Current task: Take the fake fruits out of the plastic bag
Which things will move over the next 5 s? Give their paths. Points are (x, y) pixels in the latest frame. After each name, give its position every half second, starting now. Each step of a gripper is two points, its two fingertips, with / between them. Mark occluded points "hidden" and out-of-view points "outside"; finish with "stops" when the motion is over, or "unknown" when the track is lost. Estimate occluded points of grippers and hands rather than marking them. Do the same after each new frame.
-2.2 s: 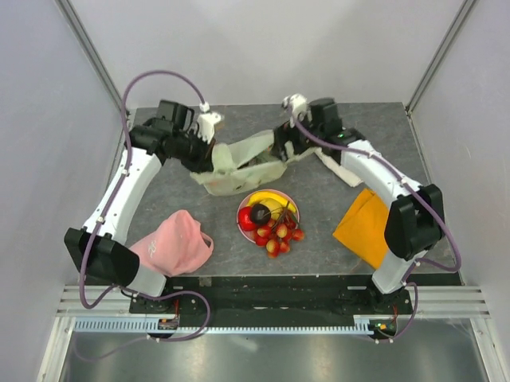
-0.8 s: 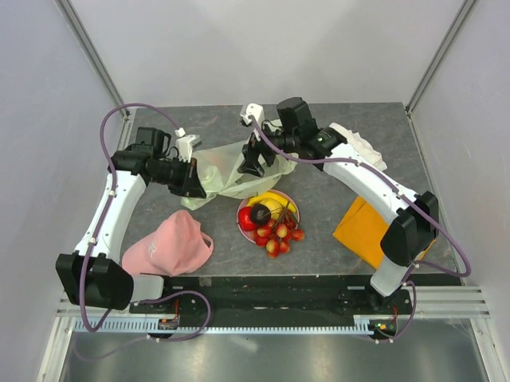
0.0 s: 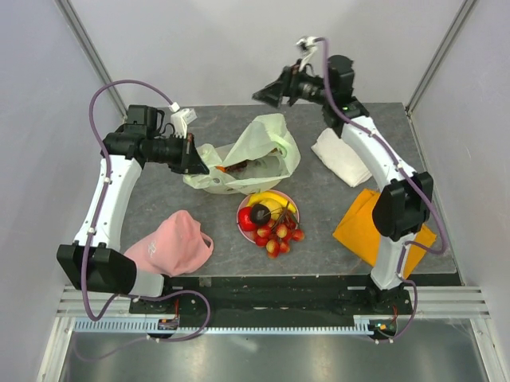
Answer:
light green plastic bag: (250, 159) (249, 162) (245, 163) (240, 149) (243, 128) (252, 133) (256, 160) (257, 159) (259, 158) (260, 152) (259, 148)
orange: (222, 169) (222, 168) hidden hidden (238, 149) (275, 115) hidden hidden (237, 159) (238, 160) hidden
dark purple grape bunch: (237, 166) (237, 166) (237, 163) (237, 162) hidden (261, 124) hidden hidden (253, 158) (254, 155) (254, 151)
robot's left gripper: (209, 171)/(209, 171) (208, 169)/(208, 169) (208, 165)/(208, 165) (211, 120)/(211, 120) (200, 45)/(200, 45) (206, 157)/(206, 157) (213, 185)/(213, 185) (217, 171)/(217, 171) (224, 168)/(224, 168) (225, 172)/(225, 172) (229, 182)/(229, 182)
robot's right gripper: (250, 98)/(261, 90) (253, 125)/(269, 109) (267, 159)/(282, 136) (278, 102)/(278, 102) (289, 43)/(289, 43) (312, 126)/(312, 126) (291, 147)/(310, 128) (270, 165)/(271, 162) (264, 160)/(264, 159) (274, 137)/(284, 128) (268, 143)/(280, 131)

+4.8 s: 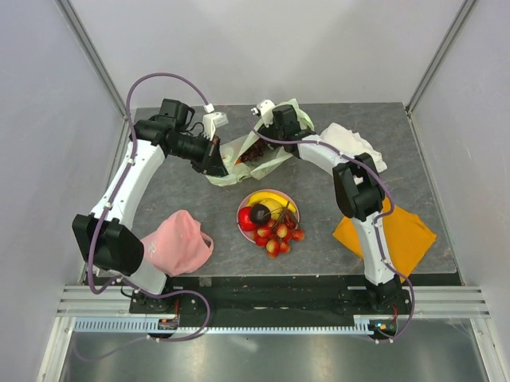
light green plastic bag: (260, 148) (259, 148) (252, 152) (249, 154) (246, 152) (241, 152) (246, 149) (249, 147) (248, 147) (247, 148) (252, 150)
robot's left gripper: (229, 175)/(229, 175) (226, 177)/(226, 177) (210, 169)/(222, 175) (190, 163)/(199, 161) (199, 143)/(203, 139) (173, 157)/(179, 150) (187, 154)/(195, 146) (210, 150)/(217, 142) (214, 154)/(215, 152) (213, 156)/(213, 156) (204, 162)/(204, 162)
robot's right gripper: (271, 139)/(284, 128) (258, 152)/(269, 141) (230, 165)/(240, 154) (229, 166)/(241, 155) (228, 166)/(240, 156) (229, 168)/(242, 158) (230, 158)/(243, 152) (224, 157)/(240, 152) (220, 162)/(237, 156) (224, 163)/(233, 160) (238, 169)/(245, 166)

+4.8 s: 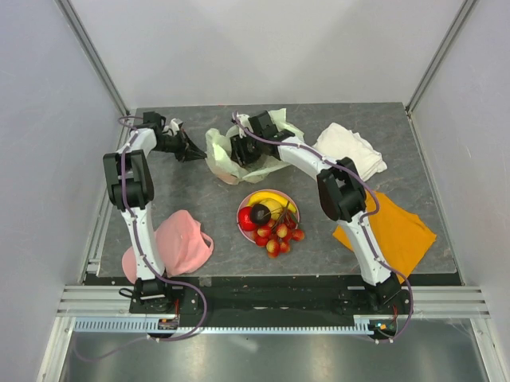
orange: hidden hidden hidden (269, 146) (294, 187) (295, 181) (289, 189) (287, 198) (294, 203) (306, 212) (308, 221)
robot's left gripper: (207, 157)/(207, 157) (202, 166)/(202, 166) (196, 164)/(201, 160) (185, 158)/(195, 151) (179, 151)/(190, 145) (179, 154)/(191, 148) (180, 154)/(191, 149) (183, 155)/(195, 150) (188, 156)/(200, 152) (188, 156)/(200, 152) (186, 152)/(199, 148)
robot's right gripper: (231, 166)/(238, 162) (239, 166)/(246, 162) (256, 126)/(262, 121) (274, 138)/(278, 130) (296, 185)/(298, 176) (295, 175)/(298, 167) (290, 184)/(293, 178) (288, 195)/(291, 190) (284, 200)/(294, 189) (293, 192)/(306, 179) (321, 211)/(330, 186)

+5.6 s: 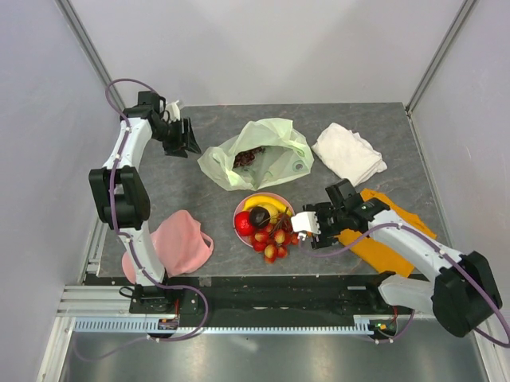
orange: hidden hidden (318, 208) (320, 201) (320, 193) (326, 191) (333, 186) (316, 179) (277, 170) (239, 162) (213, 174)
robot's left gripper: (188, 155)/(200, 152) (186, 156)/(199, 153) (185, 156)/(198, 153) (185, 156)/(199, 153) (186, 156)/(199, 154) (188, 156)/(201, 154) (188, 157)/(201, 154) (188, 157)/(201, 154) (190, 149)/(203, 146) (189, 146)/(201, 143) (172, 142)/(185, 138)
robot's right gripper: (316, 240)/(310, 218) (307, 224)/(305, 214) (317, 211)/(318, 204) (323, 199)/(328, 198) (332, 177)/(347, 168) (317, 199)/(330, 178) (321, 182)/(336, 166) (324, 189)/(336, 178) (284, 170)/(290, 153) (236, 167)/(238, 148) (205, 172)/(203, 150)

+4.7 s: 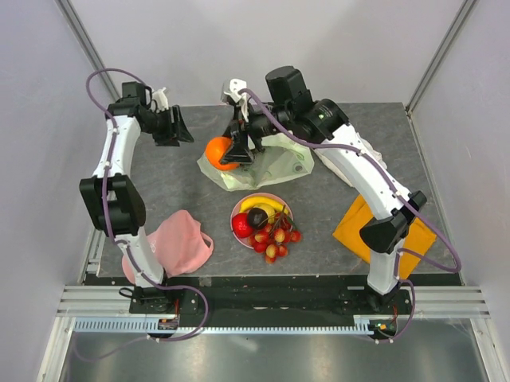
orange: (222, 153) (209, 186) (216, 200) (242, 194) (243, 197) stops
robot's left gripper: (180, 144)/(193, 140) (172, 145)/(185, 141) (173, 155)/(186, 151) (175, 155)/(188, 152) (178, 157)/(190, 153) (178, 157)/(190, 153) (178, 157)/(190, 153) (180, 146)/(192, 145) (241, 164)/(255, 179) (273, 156)/(290, 176) (268, 145)/(268, 145)
robot's right gripper: (221, 159)/(223, 138) (199, 192)/(196, 171) (220, 211)/(220, 193) (239, 200)/(241, 184) (242, 205)/(243, 189) (241, 208)/(244, 188) (237, 206)/(241, 186) (226, 133)/(239, 111) (288, 170)/(305, 151) (287, 168)/(303, 150) (296, 135)/(298, 134)

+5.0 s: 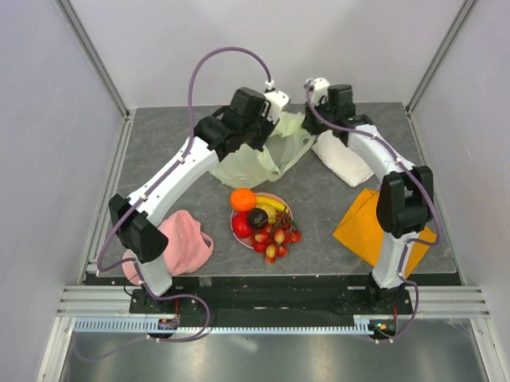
light green plastic bag: (262, 154) (271, 156) (271, 159) (268, 158) (266, 161) (264, 159) (262, 158) (260, 156) (264, 152) (274, 141) (270, 131)
dark purple grape bunch: hidden hidden hidden (256, 157) (256, 158) (253, 159) (252, 159) (252, 158) (257, 153) (265, 136) (271, 119)
robot's left gripper: (266, 137)/(266, 137) (279, 137)/(279, 137) (261, 156)/(261, 156) (251, 165)/(251, 165) (251, 165)/(251, 165) (247, 159)/(247, 159) (244, 160)/(244, 160) (245, 163)/(245, 163) (241, 158)/(241, 158) (248, 135)/(248, 135) (237, 116)/(252, 124)
robot's right gripper: (304, 126)/(304, 126) (324, 150)/(333, 147) (285, 147)/(295, 134) (265, 161)/(272, 156) (259, 153)/(272, 149) (255, 159)/(262, 157) (247, 163)/(262, 161) (249, 159)/(254, 158) (263, 142)/(263, 142) (266, 130)/(266, 130) (280, 105)/(280, 105)

